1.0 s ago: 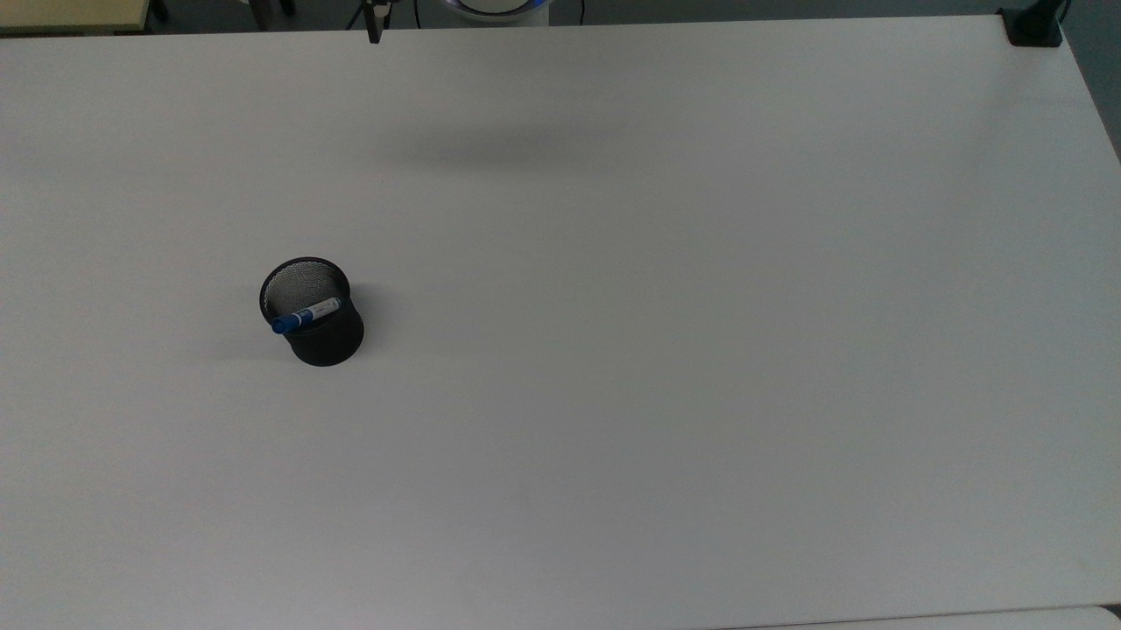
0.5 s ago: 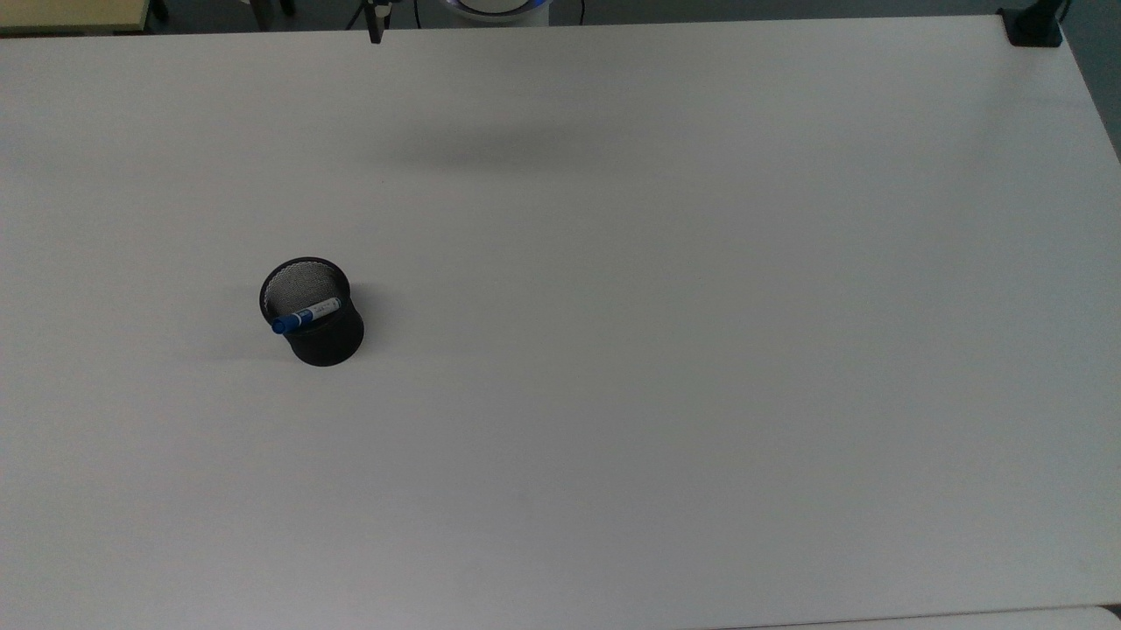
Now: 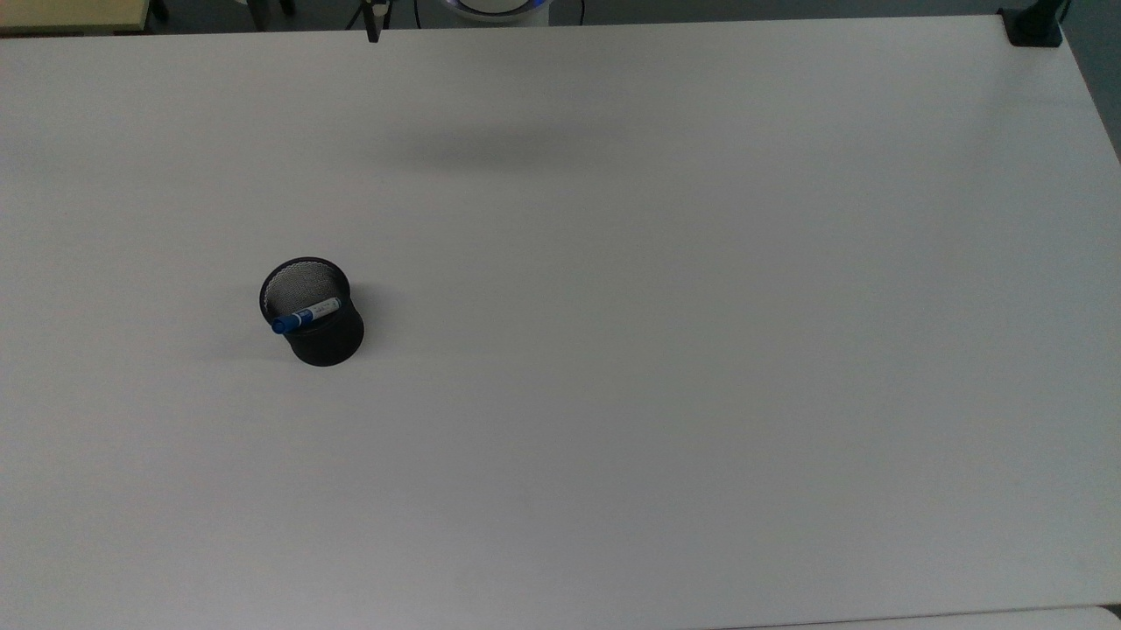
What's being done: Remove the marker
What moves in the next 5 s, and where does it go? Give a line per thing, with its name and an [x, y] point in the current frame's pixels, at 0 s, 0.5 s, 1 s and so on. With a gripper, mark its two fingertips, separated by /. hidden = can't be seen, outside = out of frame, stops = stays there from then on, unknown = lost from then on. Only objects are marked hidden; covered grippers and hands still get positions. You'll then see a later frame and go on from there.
blue and white marker: [306, 315] [306, 315] [306, 315] [306, 315] [296, 307] [264, 283] [307, 136] [402, 158] [446, 211] [455, 231] [450, 233]
black two-finger gripper: [261, 28]/[373, 38] [212, 97]/[325, 97] [209, 209]/[314, 218] [219, 299]/[316, 311] [252, 317]/[283, 319] [229, 290]/[251, 294] [269, 145]/[290, 147] [379, 196]/[398, 196] [432, 256]/[451, 256] [426, 264]/[478, 262] [388, 214]/[477, 214]

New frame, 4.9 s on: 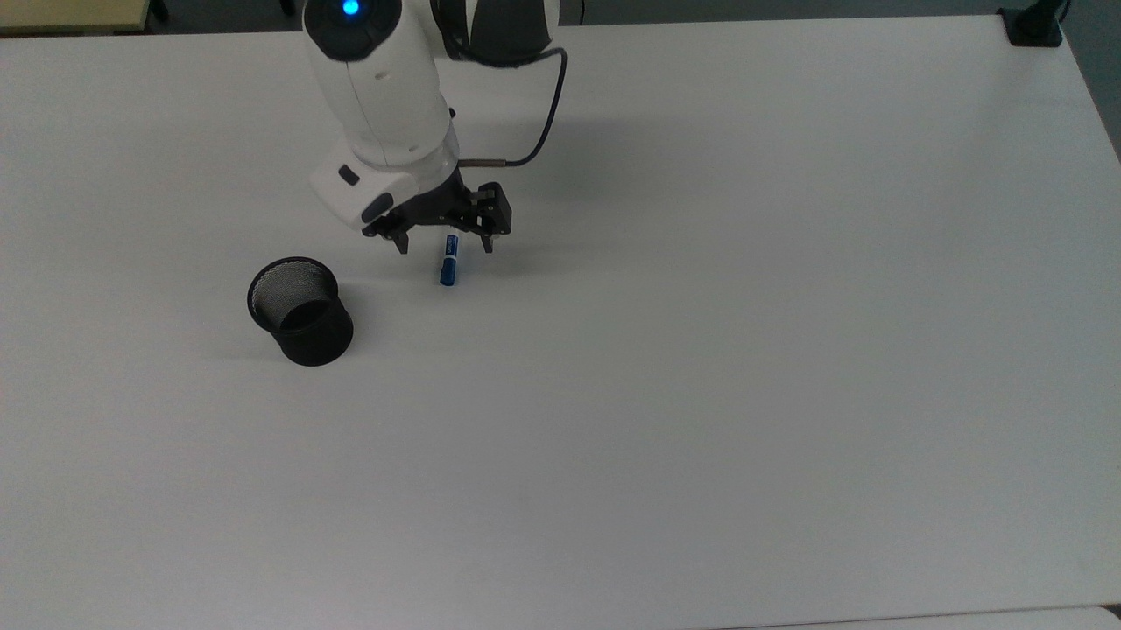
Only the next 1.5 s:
black two-finger gripper: [403, 252]/[489, 250] [341, 94]/[440, 100] [301, 23]/[407, 38] [283, 30]/[393, 45]

